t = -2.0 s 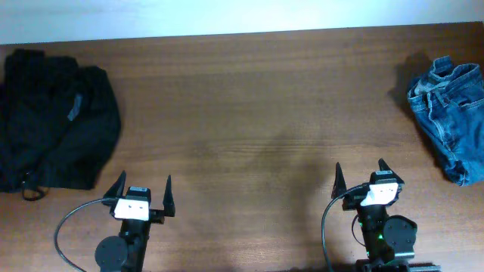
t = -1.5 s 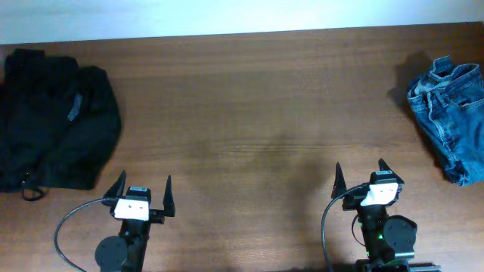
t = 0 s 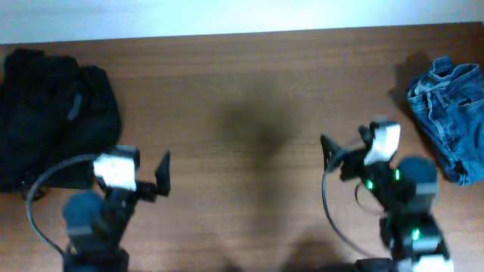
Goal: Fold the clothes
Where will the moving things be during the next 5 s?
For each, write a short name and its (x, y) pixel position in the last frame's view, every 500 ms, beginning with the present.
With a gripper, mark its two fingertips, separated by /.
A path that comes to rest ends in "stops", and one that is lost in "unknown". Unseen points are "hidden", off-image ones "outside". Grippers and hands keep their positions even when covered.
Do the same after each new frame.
black pants: (60, 130) (60, 130) (60, 130) (60, 130) (60, 130) (70, 125) (105, 103) (197, 83) (277, 86) (297, 97) (305, 110)
robot's left gripper: (122, 146)/(166, 153) (127, 107)/(166, 109) (71, 134)/(109, 122) (35, 121)/(72, 106) (42, 117)/(57, 112) (43, 109)/(43, 109) (39, 6)/(39, 6) outside outside (351, 57)/(351, 57) (313, 58)/(337, 80)
robot's right gripper: (323, 136)/(359, 127) (300, 83)/(327, 82) (297, 87)/(324, 84) (295, 93)/(321, 90) (294, 93)/(320, 90) (294, 93)/(320, 90) (295, 89)/(321, 85) (371, 52)/(404, 56) (440, 56)/(470, 74) (448, 57)/(478, 77) (450, 57)/(480, 78)

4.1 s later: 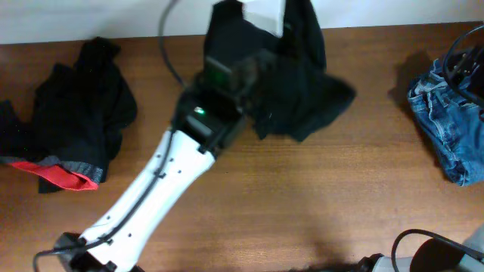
black pants: (291, 87) (299, 99) (307, 112) (311, 119) (313, 121) (306, 117) (242, 97) (225, 88) (215, 82) stops
robot's left gripper: outside (351, 65)/(351, 65) (295, 70)/(323, 95) (213, 93)/(243, 85) (227, 103)/(252, 94) (248, 99)/(248, 99) (177, 49)/(179, 49) (164, 36)/(165, 36) (160, 24)/(162, 24) (173, 32)/(174, 33) (172, 33)/(174, 34)
robot's right gripper: (442, 56)/(473, 75) (450, 57)/(480, 78) (450, 57)/(480, 78) (449, 58)/(479, 78) (447, 59)/(475, 80) (442, 58)/(471, 78) (442, 58)/(470, 78) (431, 57)/(461, 76) (357, 65)/(388, 67) (328, 70)/(353, 79) (311, 77)/(329, 91)

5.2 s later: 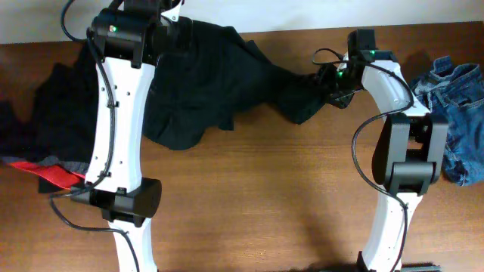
black pants: (212, 81) (211, 80) (216, 75) (224, 72) (211, 77) (202, 82) (204, 88) (217, 104) (224, 120) (209, 87) (201, 71)
robot's left gripper: (172, 33)/(174, 34) (172, 34)/(174, 34) (167, 30)/(168, 30) (167, 32)/(169, 33) (159, 33)/(160, 33) (159, 33)/(160, 33) (180, 42)/(181, 42) (206, 76)/(208, 77) (218, 88)/(220, 89) outside outside
robot's right gripper: (309, 86)/(327, 100) (318, 80)/(318, 80) (343, 34)/(343, 34) (354, 14)/(355, 13) (352, 18)/(364, 1) (363, 17)/(396, 1) (334, 45)/(364, 39) (337, 30)/(367, 31) (323, 33)/(351, 38) (342, 43)/(367, 53) (302, 58)/(321, 78)

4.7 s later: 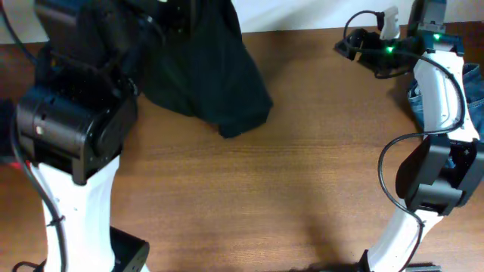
black pants: (200, 70) (202, 72) (203, 74) (203, 76) (203, 77) (216, 74) (228, 65) (239, 78) (261, 126) (267, 109) (261, 106)
robot's left gripper: outside outside outside outside outside outside (138, 12)/(141, 13) (127, 2)/(130, 2) (115, 57)/(119, 57) (165, 24)/(167, 25) (161, 23)/(163, 23)
robot's right gripper: (334, 47)/(356, 59) (291, 67)/(310, 87) (269, 67)/(282, 90) (284, 71)/(291, 104) (264, 92)/(265, 95) (329, 63)/(329, 63) (381, 24)/(382, 24) (464, 7)/(464, 7) outside (445, 27)/(446, 27) (389, 23)/(389, 24)

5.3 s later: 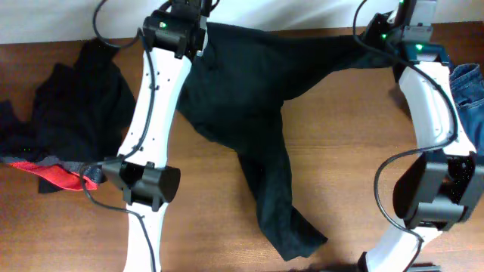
black pants: (261, 110) (264, 119) (261, 119) (262, 116) (263, 114) (268, 109) (279, 101) (284, 98) stops
robot's left gripper: (172, 35)/(174, 35) (157, 40)/(191, 47) (151, 59)/(190, 66) (135, 41)/(180, 46) (91, 25)/(142, 23) (92, 25)/(143, 23) (104, 44)/(152, 44) (177, 83)/(209, 102) (182, 85)/(207, 104) (190, 94)/(208, 109) (200, 98)/(209, 106)
robot's right gripper: (376, 25)/(377, 26) (351, 27)/(382, 40) (342, 69)/(374, 82) (299, 142)/(335, 141) (281, 187)/(293, 185) (337, 136)/(337, 136) (315, 113)/(347, 111) (293, 115)/(323, 111) (299, 113)/(328, 110) stops

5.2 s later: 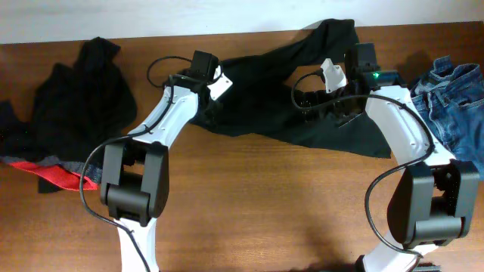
black pants: (284, 98) (280, 95) (275, 92) (272, 89) (271, 90) (269, 92) (263, 96) (256, 102) stops
robot's left gripper: (200, 102)/(210, 110) (200, 71)/(200, 71) (167, 26)/(199, 43) (160, 93)/(193, 98) (175, 96)/(195, 98) (188, 104)/(188, 104) (183, 138)/(183, 138) (183, 155)/(183, 155) (183, 137)/(183, 137) (192, 146)/(192, 146) (191, 146)/(191, 146)
robot's right gripper: (298, 112)/(328, 109) (298, 112)/(328, 109) (298, 112)/(328, 109) (299, 112)/(328, 109) (299, 113)/(328, 111) (299, 114)/(328, 111) (301, 120)/(329, 119) (316, 130)/(344, 134) (338, 119)/(338, 119) (337, 127)/(337, 127) (340, 141)/(340, 141)

